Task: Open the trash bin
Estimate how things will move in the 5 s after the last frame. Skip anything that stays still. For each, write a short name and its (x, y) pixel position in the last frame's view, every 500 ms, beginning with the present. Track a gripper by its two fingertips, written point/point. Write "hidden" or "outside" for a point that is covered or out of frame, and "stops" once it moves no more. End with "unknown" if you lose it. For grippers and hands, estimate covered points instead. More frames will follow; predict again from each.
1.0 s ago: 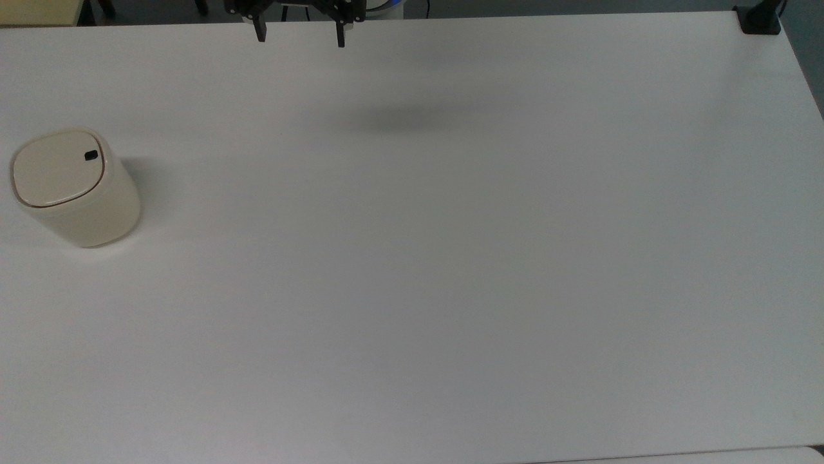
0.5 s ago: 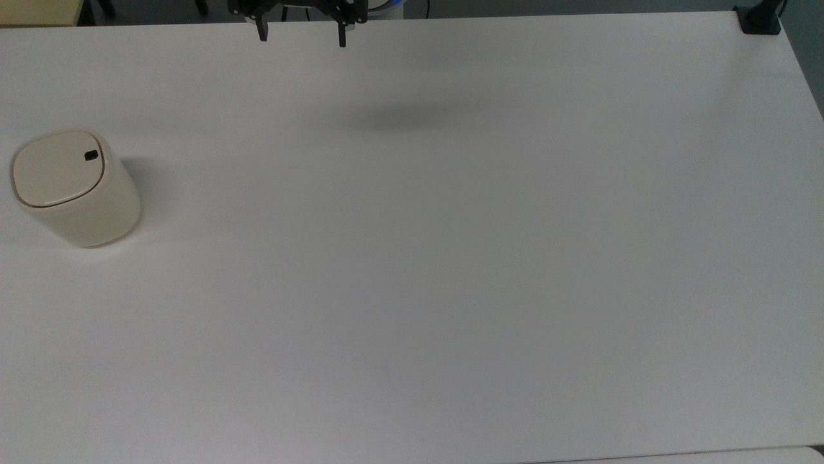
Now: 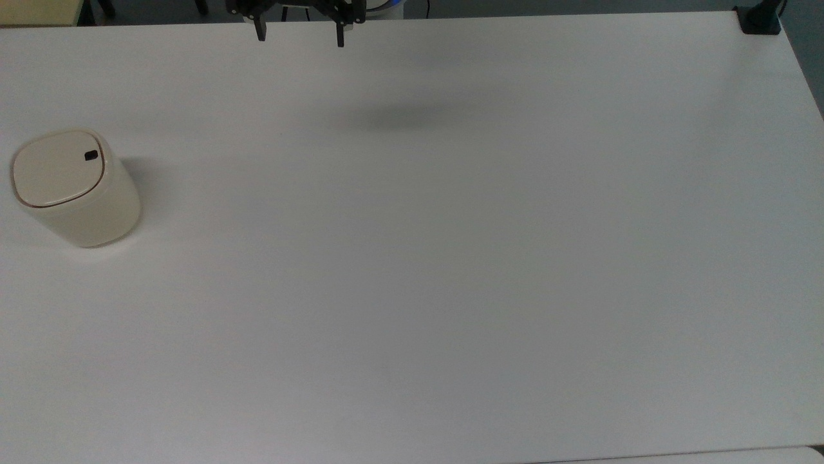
gripper: (266, 36)/(338, 41) (266, 36)/(337, 41) (271, 39)/(333, 43) (289, 46)/(316, 47) (293, 47)/(313, 48) (300, 48)/(321, 49) (303, 51)/(324, 52) (278, 43)/(343, 46) (276, 41)/(345, 45) (270, 40)/(338, 44) (279, 48)/(290, 49)

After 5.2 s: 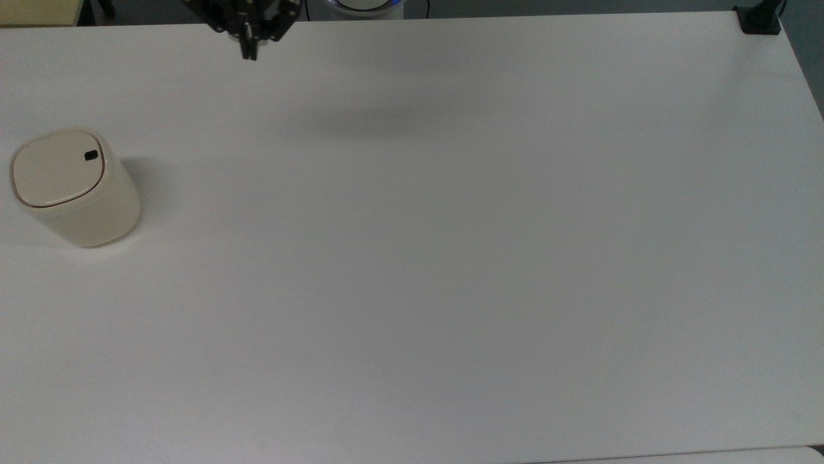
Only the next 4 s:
gripper: (244, 56)/(251, 57) (108, 85)/(114, 87) (54, 123)/(60, 125) (62, 154)/(67, 157) (67, 160)/(72, 162) (88, 132)/(94, 135) (188, 65)/(196, 67) (291, 54)/(300, 55) (286, 52)/(330, 54)

